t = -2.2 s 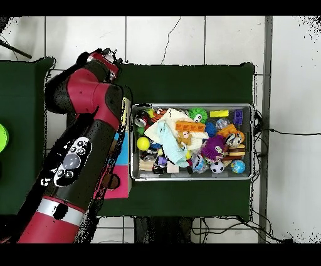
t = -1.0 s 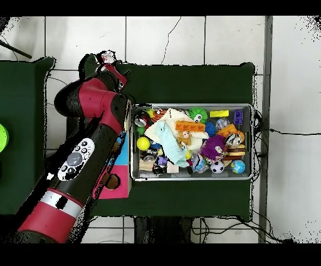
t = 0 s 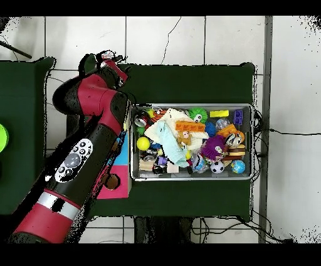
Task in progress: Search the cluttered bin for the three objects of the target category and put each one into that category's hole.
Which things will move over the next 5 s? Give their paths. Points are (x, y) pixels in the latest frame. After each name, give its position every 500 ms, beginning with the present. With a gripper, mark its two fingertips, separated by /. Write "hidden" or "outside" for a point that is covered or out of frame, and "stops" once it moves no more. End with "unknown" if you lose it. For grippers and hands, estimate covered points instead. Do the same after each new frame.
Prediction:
gripper: (123, 59)/(131, 66) (123, 57)/(131, 65) (125, 53)/(134, 61) (130, 47)/(137, 56) (133, 39)/(139, 50) (134, 36)/(140, 47) (133, 33)/(139, 44) (132, 28)/(137, 40) (126, 24)/(130, 36) (122, 30)/(127, 42) (121, 40)/(125, 51)

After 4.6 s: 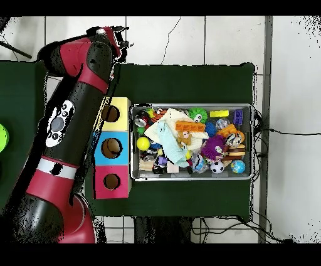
gripper: (122, 31)/(127, 43) (120, 42)/(125, 52) (116, 52)/(120, 63) (111, 55)/(115, 65) (109, 60)/(113, 70) (104, 65)/(107, 75) (100, 70)/(103, 80) (100, 76)/(104, 85) (102, 80)/(105, 89) (101, 81)/(104, 90) (99, 82)/(103, 91)

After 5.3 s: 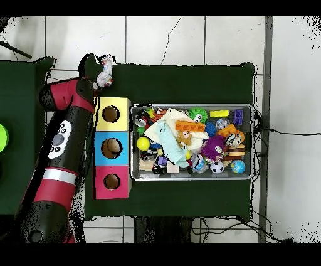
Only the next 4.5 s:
crumpled white printed wrapper: (105, 72) (103, 74) (103, 74) (104, 75) (104, 76) (106, 67) (118, 59) (128, 52) (127, 57) (125, 67)
gripper: (98, 83)/(102, 92) (97, 84)/(101, 93) (97, 85)/(101, 94) (99, 89)/(99, 90) (98, 90)/(98, 90) (97, 82)/(97, 82) (110, 75)/(110, 75) (120, 70)/(120, 70) (117, 76)/(117, 76) (116, 87)/(116, 87)

